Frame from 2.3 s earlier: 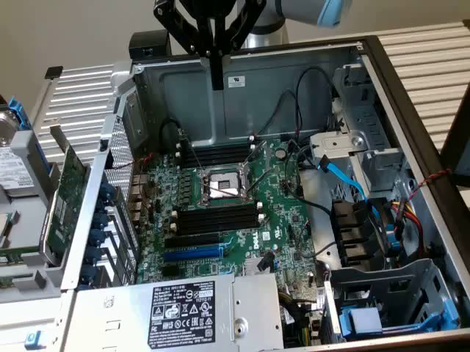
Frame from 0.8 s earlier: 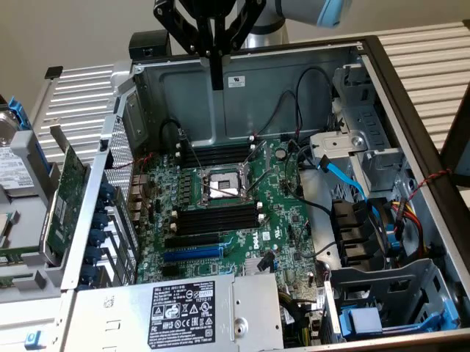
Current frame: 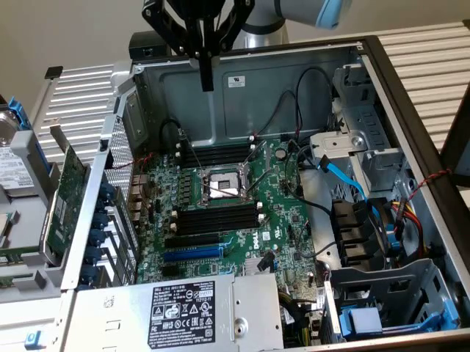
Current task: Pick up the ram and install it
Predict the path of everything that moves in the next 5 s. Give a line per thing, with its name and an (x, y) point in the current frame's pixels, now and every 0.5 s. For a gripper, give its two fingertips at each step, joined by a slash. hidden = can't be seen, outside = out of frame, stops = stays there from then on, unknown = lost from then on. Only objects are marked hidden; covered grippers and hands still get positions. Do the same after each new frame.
black robot gripper: (205, 91)/(211, 90) (189, 93)/(195, 92) (173, 95)/(179, 94) (155, 97)/(161, 96) (137, 99)/(143, 98) (119, 101)/(125, 100) (101, 103)/(107, 102) (84, 106)/(90, 105) (66, 108)/(72, 108) (48, 111)/(54, 110) (31, 113)/(36, 113)

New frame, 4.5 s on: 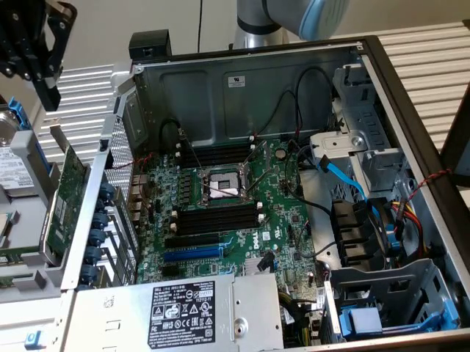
black robot gripper: (48, 111)/(54, 110) (31, 113)/(36, 113) (20, 115)/(26, 114) outside outside outside outside outside outside outside outside

